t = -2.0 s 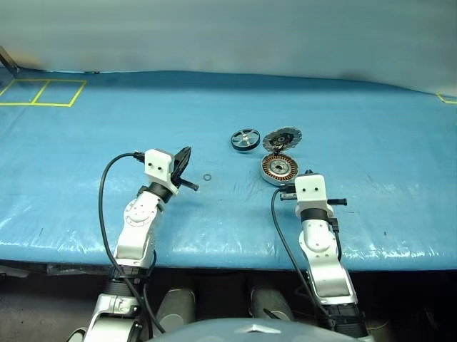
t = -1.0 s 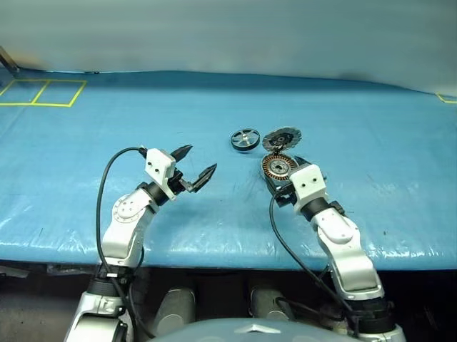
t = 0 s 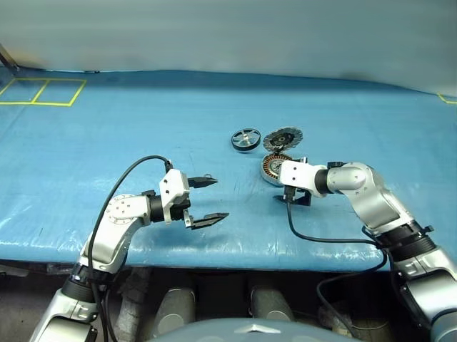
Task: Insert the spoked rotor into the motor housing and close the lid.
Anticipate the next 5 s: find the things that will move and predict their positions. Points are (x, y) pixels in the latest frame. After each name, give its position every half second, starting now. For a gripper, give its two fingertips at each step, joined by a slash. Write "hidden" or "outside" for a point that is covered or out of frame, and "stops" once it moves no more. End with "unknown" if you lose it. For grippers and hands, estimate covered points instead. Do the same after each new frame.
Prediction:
motor housing with copper coils: (279, 170) (279, 170) (277, 173) (269, 187) (260, 198) (260, 196) stops
round notched motor lid: (283, 139) (283, 139) (281, 142) (273, 155) (264, 166) (263, 163) stops
left gripper: (218, 181)/(229, 214) (221, 180)/(233, 213) (222, 180)/(234, 212) (222, 182)/(235, 214) (222, 183)/(234, 215) (222, 182)/(235, 214) (222, 179)/(236, 209) (203, 157)/(221, 183) (199, 161)/(217, 181) (193, 164)/(213, 180) (198, 165)/(217, 182)
right gripper: (273, 197)/(283, 160) (276, 194)/(285, 157) (274, 189)/(282, 162) (266, 203)/(275, 175) (258, 217)/(267, 186) (256, 215)/(266, 183) (253, 217)/(264, 181) (236, 199)/(251, 176) (248, 218)/(269, 203) (240, 224)/(257, 204) (242, 222)/(261, 204)

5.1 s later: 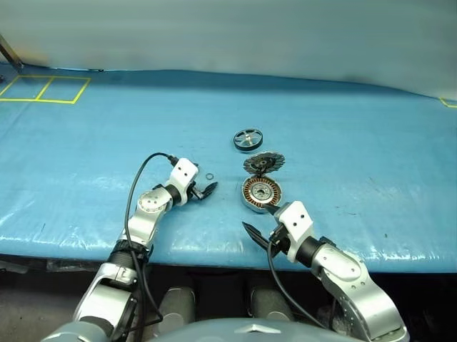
small metal washer: (208, 176) (210, 177) (209, 180) (205, 182) (232, 177) (255, 185) (258, 185) (260, 188) (261, 191) stops
left gripper: (199, 165)/(218, 182) (206, 170)/(218, 182) (207, 175)/(214, 182) (204, 178)/(210, 184) (231, 171)/(236, 180) (256, 180)/(258, 189) (259, 181)/(262, 190) (261, 184)/(264, 192) (262, 186)/(265, 195) stops
right gripper: (242, 222)/(261, 204) (242, 223)/(262, 206) (242, 223)/(261, 206) (241, 222)/(261, 205) (248, 222)/(269, 206) (265, 224)/(288, 210) (271, 225)/(296, 214) (271, 225)/(296, 213) (270, 227)/(295, 215) stops

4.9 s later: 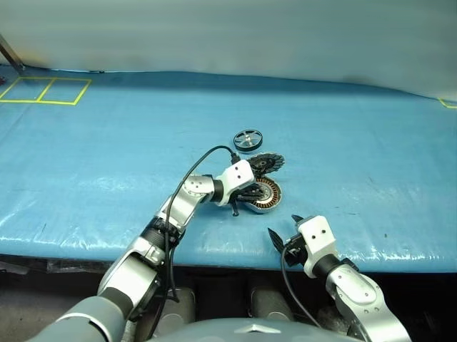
left gripper: (261, 187)/(264, 196) (260, 187)/(263, 196) (261, 187)/(264, 196) (259, 185)/(262, 195) (260, 186)/(263, 196) (259, 185)/(262, 194) (258, 185)/(262, 197) (258, 187)/(262, 202) (257, 189)/(263, 207) (256, 189)/(260, 204) (255, 195)/(257, 202)

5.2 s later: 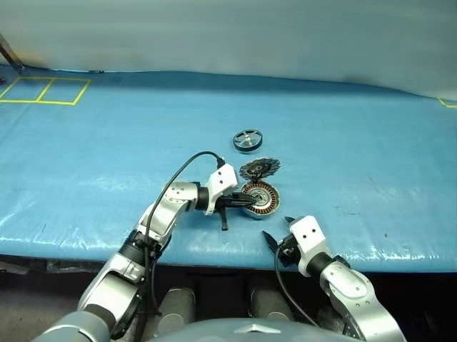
left gripper: (255, 197)/(256, 201) (257, 192)/(258, 196) (265, 190)/(265, 193) (273, 187)/(273, 190) (256, 192)/(256, 195) (259, 196)/(259, 199) (261, 196)/(261, 199) (255, 189)/(255, 192) (253, 188)/(253, 191) (252, 188)/(252, 191) (234, 177)/(234, 180)
right gripper: (262, 231)/(284, 217) (263, 231)/(285, 218) (263, 232)/(285, 218) (263, 232)/(286, 219) (260, 233)/(283, 219) (260, 234)/(282, 220) (260, 234)/(283, 220) (259, 233)/(282, 219) (258, 233)/(281, 219) (261, 229)/(284, 215) (266, 212)/(289, 197)

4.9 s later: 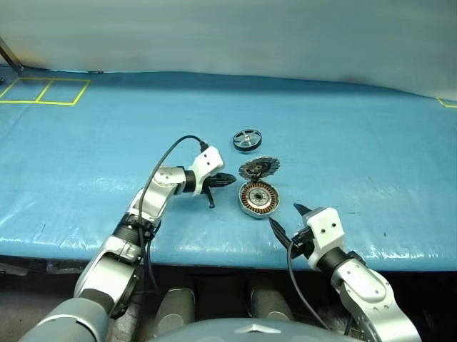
round notched motor lid: (259, 168) (259, 168) (259, 168) (259, 168) (258, 168) (258, 168) (256, 168) (255, 168) (256, 169) (256, 171) (255, 177)
left gripper: (236, 178)/(236, 180) (227, 189)/(227, 191) (219, 202)/(219, 205) (221, 202)/(221, 204) (223, 199)/(223, 201) (224, 195)/(225, 197) (212, 175)/(213, 178) (210, 170)/(211, 172) (201, 171)/(202, 173) (196, 177)/(198, 179) (202, 177)/(203, 180)
right gripper: (269, 217)/(293, 204) (262, 205)/(277, 195) (257, 196)/(262, 192) (254, 194)/(257, 191) (252, 193)/(255, 191) (250, 192)/(253, 190) (257, 163)/(260, 161) (264, 125)/(266, 121) (252, 124)/(253, 121) (241, 141)/(242, 136) (243, 147)/(243, 134)

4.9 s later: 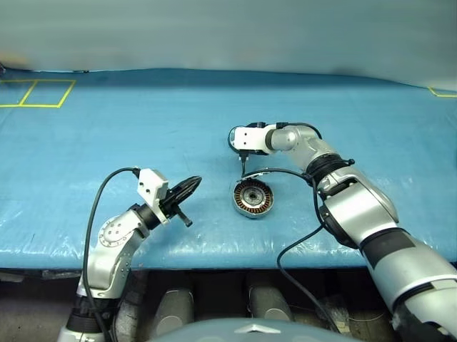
round notched motor lid: (254, 175) (256, 182) (256, 182) (257, 179) (259, 175) (261, 174) (263, 174) stops
spoked rotor: (242, 140) (242, 140) (243, 141) (246, 133) (262, 133) (284, 169) (307, 205) (300, 204) (300, 204) (300, 204) (304, 205)
left gripper: (201, 177)/(202, 179) (206, 180)/(207, 182) (207, 179)/(208, 181) (212, 177)/(213, 179) (216, 177)/(217, 179) (222, 177)/(223, 179) (228, 177)/(228, 179) (228, 177)/(228, 179) (228, 179)/(228, 181) (228, 183)/(228, 185) (228, 183)/(228, 185)
right gripper: (243, 148)/(243, 134) (243, 147)/(243, 136) (243, 143)/(243, 140) (247, 135)/(248, 132) (263, 136)/(264, 132) (286, 171)/(287, 167) (308, 207)/(310, 203) (304, 214)/(308, 194) (298, 209)/(299, 187) (301, 208)/(302, 188) (303, 211)/(305, 197)

